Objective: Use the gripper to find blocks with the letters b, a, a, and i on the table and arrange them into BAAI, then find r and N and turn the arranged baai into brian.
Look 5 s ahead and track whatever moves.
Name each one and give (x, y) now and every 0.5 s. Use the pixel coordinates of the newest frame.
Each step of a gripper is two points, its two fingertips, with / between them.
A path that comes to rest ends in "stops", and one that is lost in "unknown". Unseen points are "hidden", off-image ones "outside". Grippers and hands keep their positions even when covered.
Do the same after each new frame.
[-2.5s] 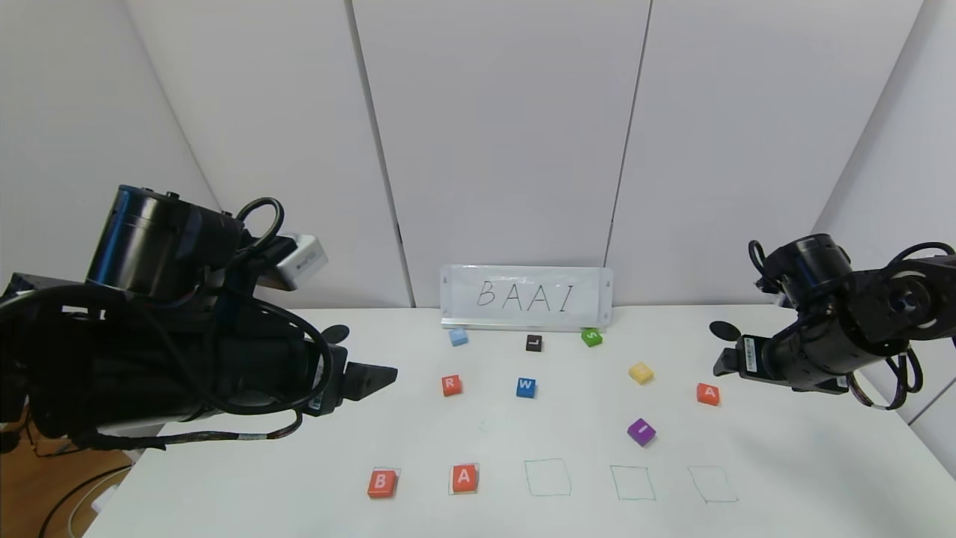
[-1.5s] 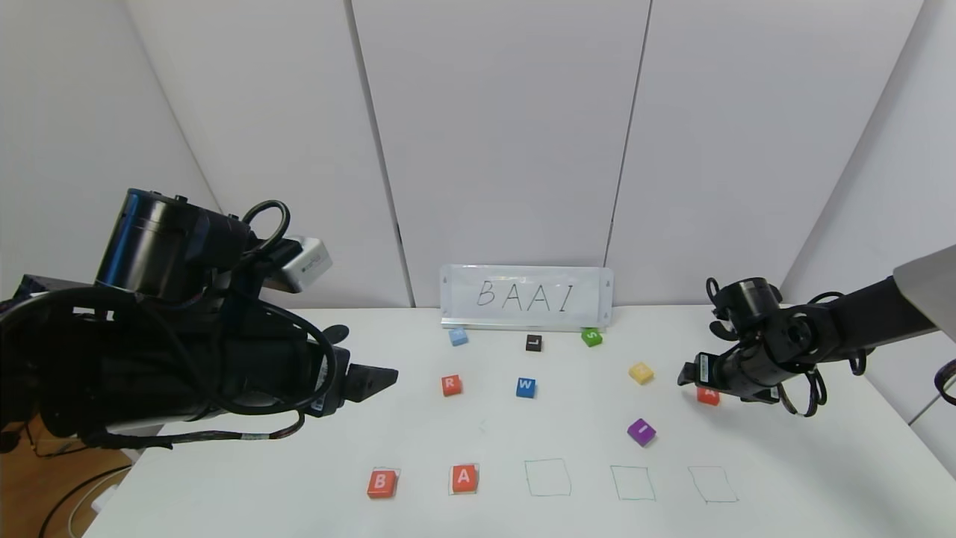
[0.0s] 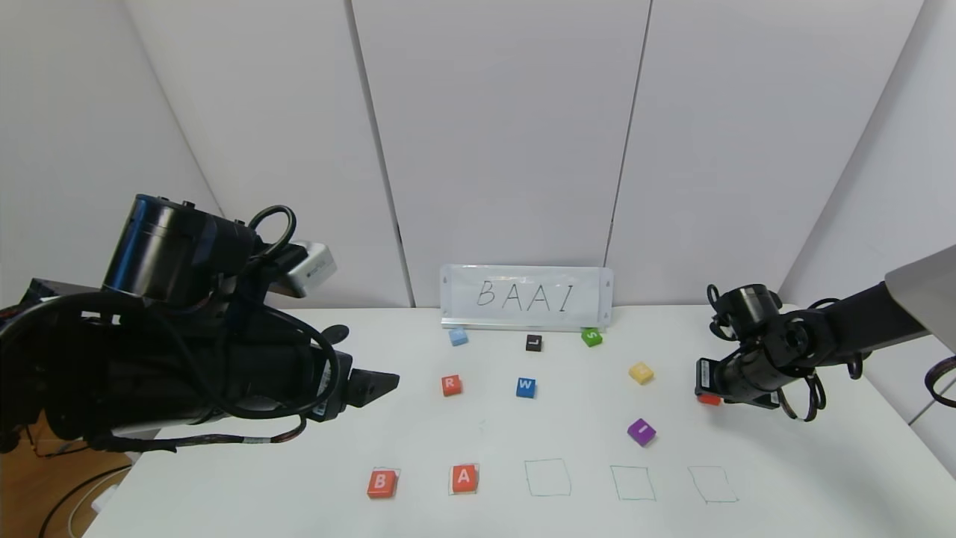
red letter A block: (708, 395) (711, 394) (714, 393) (702, 391) (675, 389) hidden hidden hidden hidden hidden hidden
robot's left gripper: (316, 359)/(393, 381) (319, 362)/(396, 385) (320, 363)/(397, 386) (322, 365)/(399, 390) (303, 352)/(383, 381) (288, 339)/(372, 367) (288, 339)/(372, 368) (285, 338)/(371, 370) (277, 337)/(366, 370) (278, 340)/(367, 376) (280, 341)/(368, 377)
robot's right gripper: (702, 398)/(731, 406) (708, 399)/(726, 404) (714, 400)/(733, 404) (698, 396)/(718, 400) (665, 396)/(686, 398) (644, 424)/(667, 426) (618, 441)/(642, 443) (596, 461)/(619, 462) (574, 472)/(596, 473) (557, 489)/(578, 489) (545, 500)/(567, 499)

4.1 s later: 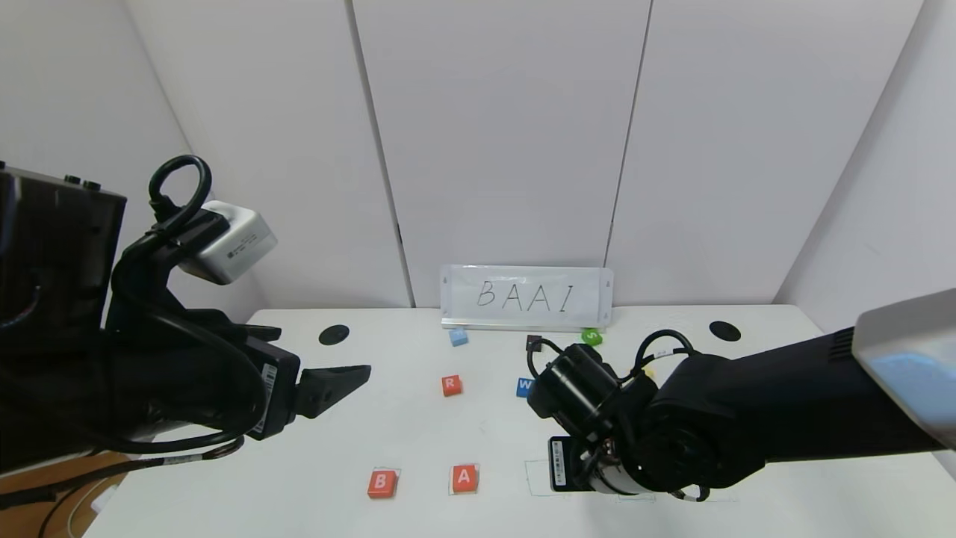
robot's left gripper: (276, 338)/(365, 372) (279, 340)/(367, 376) (280, 341)/(368, 378) (285, 346)/(372, 384) (288, 348)/(375, 387) (292, 351)/(379, 392) stops
robot's right gripper: (572, 475)/(595, 475) (553, 490)/(575, 490) (543, 501)/(565, 500) (541, 502)/(562, 501) (540, 499)/(561, 498) (538, 490)/(558, 490) (529, 491)/(569, 490) (521, 490)/(579, 489) (539, 470)/(606, 467) (584, 464)/(652, 452) (631, 456)/(689, 435)

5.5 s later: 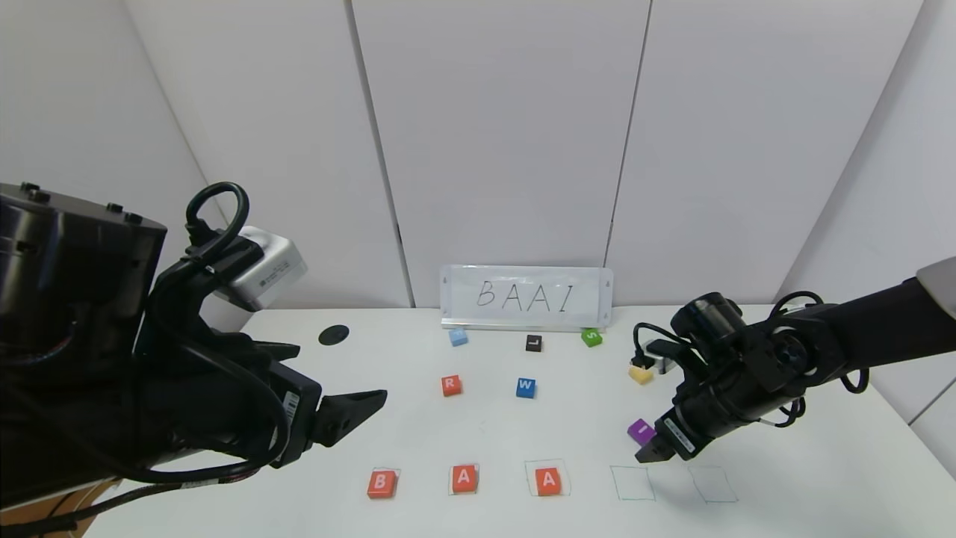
purple letter I block: (641, 432) (641, 432) hidden hidden hidden (638, 437) (640, 438) (648, 442) (649, 456) (649, 468) (644, 477)
robot's left gripper: (294, 356)/(380, 397) (299, 358)/(384, 397) (302, 361)/(386, 401) (302, 362)/(386, 402) (305, 363)/(388, 404) (308, 367)/(391, 408) (309, 369)/(391, 410) (313, 373)/(395, 419) (308, 374)/(390, 423) (308, 381)/(388, 433) (308, 383)/(387, 436)
robot's right gripper: (642, 463)/(684, 430) (632, 465)/(671, 428) (627, 460)/(666, 424) (620, 459)/(659, 424) (626, 454)/(652, 431) (635, 447)/(646, 438) (634, 448)/(646, 438) (649, 450)/(657, 437) (653, 464)/(655, 447) (651, 491)/(647, 469) (640, 508)/(634, 485)

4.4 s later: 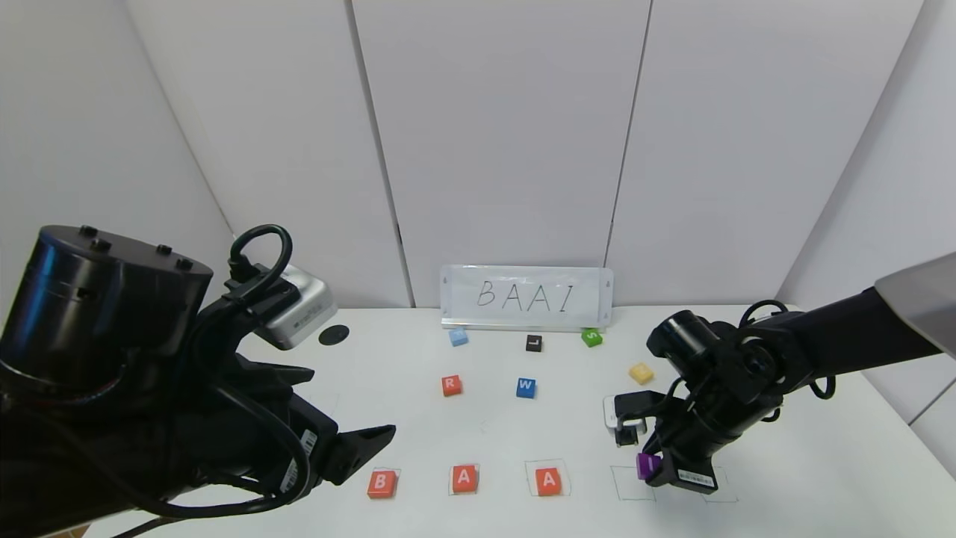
purple letter I block: (650, 466) (645, 475) (640, 484) stops
robot's left gripper: (308, 380)/(389, 431) (308, 383)/(388, 435) (310, 385)/(389, 440) (314, 387)/(393, 443) (316, 390)/(394, 446) (320, 392)/(397, 450) (317, 389)/(396, 447) (315, 383)/(394, 439) (323, 367)/(402, 410) (252, 357)/(337, 375) (70, 363)/(198, 381)
robot's right gripper: (654, 485)/(651, 464) (639, 507)/(634, 483) (644, 509)/(638, 486) (642, 507)/(636, 485) (643, 508)/(636, 484) (648, 523)/(633, 467) (655, 517)/(637, 447) (631, 469)/(649, 412) (650, 389)/(708, 379) (740, 355)/(822, 353) (914, 331)/outside

